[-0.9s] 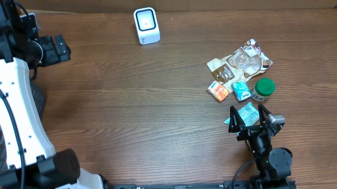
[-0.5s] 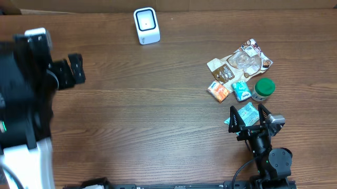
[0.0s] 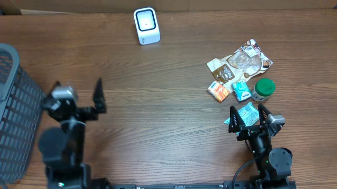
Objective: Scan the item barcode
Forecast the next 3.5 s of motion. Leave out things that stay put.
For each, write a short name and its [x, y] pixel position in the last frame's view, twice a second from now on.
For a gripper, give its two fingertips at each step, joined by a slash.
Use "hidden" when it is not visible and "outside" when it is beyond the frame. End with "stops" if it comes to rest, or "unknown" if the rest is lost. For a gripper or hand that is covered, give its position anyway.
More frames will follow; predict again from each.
robot's left gripper: [63, 84]/[97, 82] [79, 107]/[109, 105] [82, 112]/[111, 110] stops

